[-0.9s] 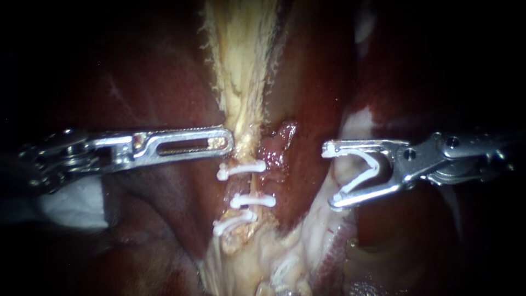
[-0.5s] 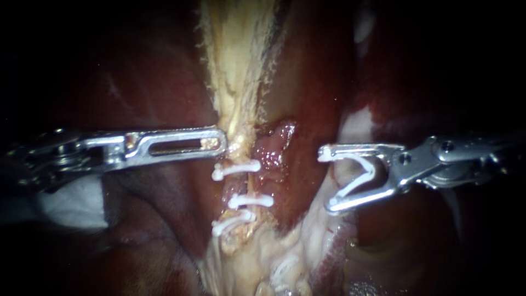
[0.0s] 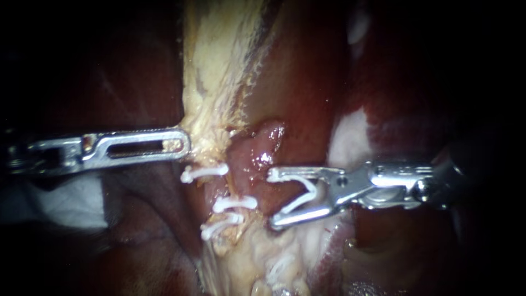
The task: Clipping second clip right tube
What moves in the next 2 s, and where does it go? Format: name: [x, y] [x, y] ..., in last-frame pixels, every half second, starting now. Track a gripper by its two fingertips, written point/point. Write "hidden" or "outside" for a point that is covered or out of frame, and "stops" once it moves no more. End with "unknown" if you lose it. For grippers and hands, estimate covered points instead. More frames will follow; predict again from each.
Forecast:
white surgical clip: [295, 197] [252, 192] [238, 209] [228, 218] [225, 215]
closed white clip: [234, 203] [233, 205] [228, 211] stops
closed white clip: [222, 225] [222, 228] [217, 231] [215, 234] [217, 235]
right gripper: [268, 174]/[270, 225] [233, 172]/[229, 215] [214, 190]/[214, 234] [203, 206]/[204, 237] [202, 214]/[202, 224]

